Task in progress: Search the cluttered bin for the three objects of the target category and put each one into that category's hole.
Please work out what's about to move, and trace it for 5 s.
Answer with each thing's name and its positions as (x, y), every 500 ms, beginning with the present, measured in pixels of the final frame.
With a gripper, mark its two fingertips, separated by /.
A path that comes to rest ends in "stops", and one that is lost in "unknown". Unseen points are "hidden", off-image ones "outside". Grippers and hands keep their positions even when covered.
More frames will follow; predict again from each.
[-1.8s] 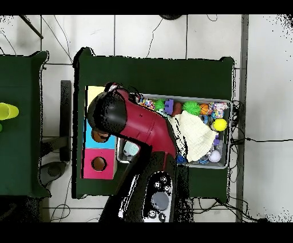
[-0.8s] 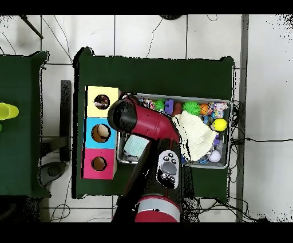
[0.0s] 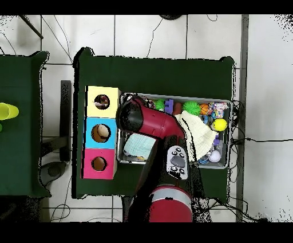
colourful polka-dot cloth: (145, 105) (145, 105) (145, 105) (145, 104) (142, 104) (141, 104) (138, 103) (134, 102) (127, 99) (116, 103) (102, 107)
gripper: (136, 96)/(145, 99) (139, 100)/(147, 103) (139, 102)/(147, 105) (139, 102)/(147, 104) (136, 98)/(144, 101) (138, 100)/(138, 100) (133, 101)/(133, 101) (129, 101)/(129, 101) (120, 97)/(120, 97) (109, 102)/(109, 102) (93, 108)/(93, 108)

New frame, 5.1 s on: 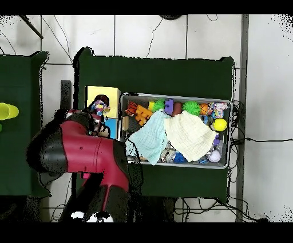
colourful polka-dot cloth: (99, 108) (99, 109) (102, 110) (103, 110) (103, 108) (101, 107) (95, 107) (93, 105) (99, 101) (101, 99) (101, 99)
gripper: (94, 107)/(94, 107) (92, 108)/(92, 108) (97, 110)/(97, 110) (98, 109)/(98, 109) (98, 107)/(98, 107) (95, 105)/(95, 105) (83, 108)/(83, 108) (78, 107)/(78, 107) (89, 102)/(89, 102) (90, 100)/(90, 100) (91, 100)/(91, 100)

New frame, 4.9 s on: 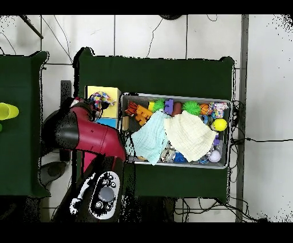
gripper: (91, 100)/(91, 100) (94, 100)/(94, 100) (99, 102)/(99, 102) (99, 103)/(99, 103) (94, 102)/(103, 107) (94, 104)/(103, 109) (94, 106)/(103, 111) (91, 107)/(100, 112) (89, 106)/(99, 111) (87, 108)/(97, 113) (84, 107)/(94, 112)

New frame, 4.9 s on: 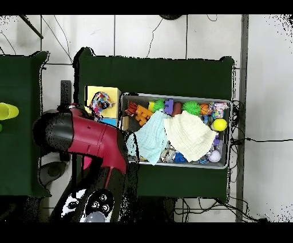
gripper: (84, 108)/(94, 113) (82, 104)/(92, 109) (86, 105)/(88, 106) (91, 105)/(91, 105) (102, 99)/(102, 99) (104, 99)/(104, 99) (103, 99)/(103, 99) (103, 100)/(103, 100) (103, 100)/(103, 100) (103, 103)/(103, 103) (102, 105)/(102, 105)

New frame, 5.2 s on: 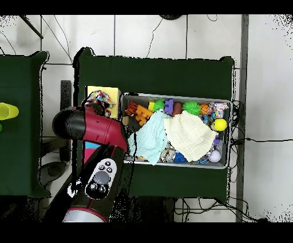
gripper: (102, 105)/(102, 105) (102, 105)/(102, 105) (102, 105)/(102, 105) (93, 105)/(93, 105) (91, 103)/(91, 103) (87, 105)/(87, 105) (82, 110)/(82, 110) (90, 97)/(90, 97) (102, 83)/(102, 83) (105, 84)/(105, 84) (101, 84)/(101, 84)

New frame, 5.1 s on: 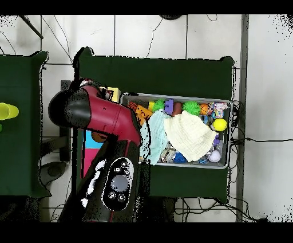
gripper: (99, 83)/(99, 83) (99, 83)/(99, 83) (101, 87)/(101, 87) (103, 92)/(103, 92) (104, 93)/(104, 93) (104, 94)/(104, 94) (105, 97)/(105, 97) (105, 98)/(105, 98) (105, 100)/(105, 100) (105, 104)/(105, 104) (106, 102)/(106, 102)

